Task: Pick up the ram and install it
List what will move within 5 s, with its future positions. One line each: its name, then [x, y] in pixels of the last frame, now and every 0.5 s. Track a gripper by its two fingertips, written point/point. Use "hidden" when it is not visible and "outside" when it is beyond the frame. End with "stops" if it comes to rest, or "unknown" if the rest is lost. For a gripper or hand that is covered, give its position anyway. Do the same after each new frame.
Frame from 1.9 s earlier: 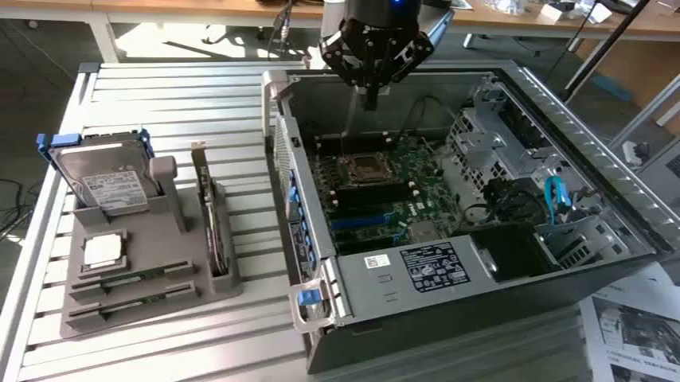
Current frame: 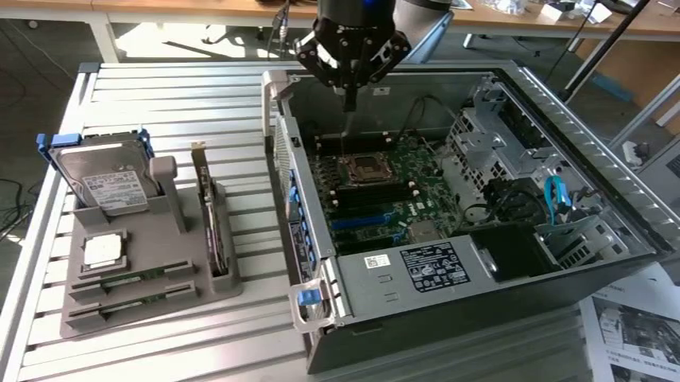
black two-finger gripper: [347, 110]/[353, 110] [335, 110]/[340, 110] [322, 110]/[327, 110] [309, 110]/[314, 110] [293, 112]/[299, 112] [278, 114]/[283, 114] [263, 115]/[270, 115] [252, 115]/[258, 115] [242, 116]/[248, 116] [232, 118]/[238, 118] [228, 119]/[235, 119]

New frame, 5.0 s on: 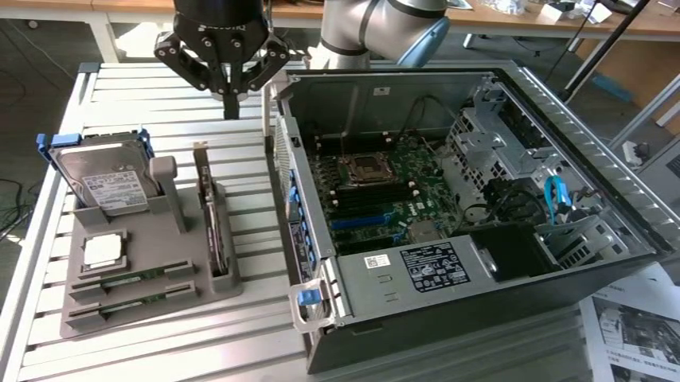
black two-finger gripper: [228, 119]/[235, 119] [206, 120]/[213, 120] [182, 121]/[189, 121] [156, 122]/[164, 122] [147, 123]/[155, 123] [139, 124]/[147, 124] [130, 125]/[138, 125] [125, 128]/[134, 128] [124, 135]/[133, 135] [123, 140]/[132, 140] [123, 146]/[132, 146]

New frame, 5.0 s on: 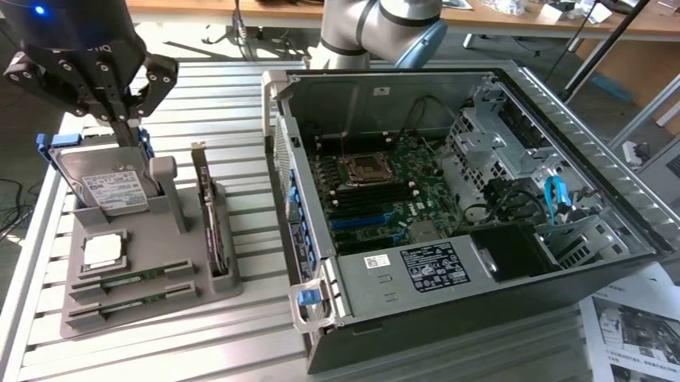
black two-finger gripper: [123, 146]/[132, 146] [122, 154]/[131, 154] [121, 162]/[130, 161] [120, 170]/[129, 169] [119, 178]/[127, 177] [118, 182]/[127, 181] [118, 186]/[127, 185] [117, 190]/[126, 189] [117, 197]/[126, 196] [116, 204]/[125, 203] [115, 207]/[125, 206]

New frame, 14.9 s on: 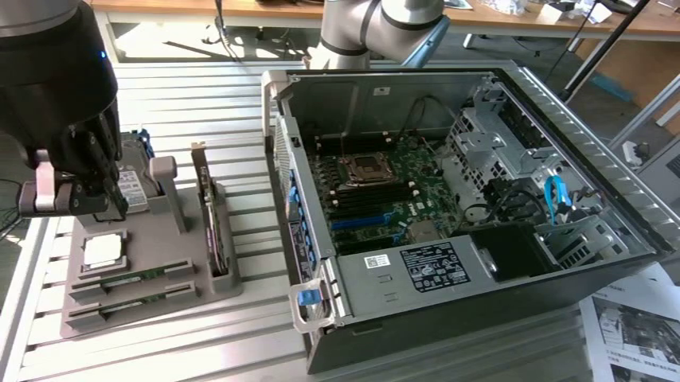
black two-finger gripper: [118, 216]/[120, 209] [116, 226]/[122, 202] [116, 227]/[122, 202] [118, 229]/[123, 205] [121, 235]/[126, 210] [125, 240]/[130, 217] [129, 246]/[133, 223] [132, 252]/[136, 229] [135, 257]/[139, 234] [136, 260]/[140, 237] [138, 263]/[142, 240]

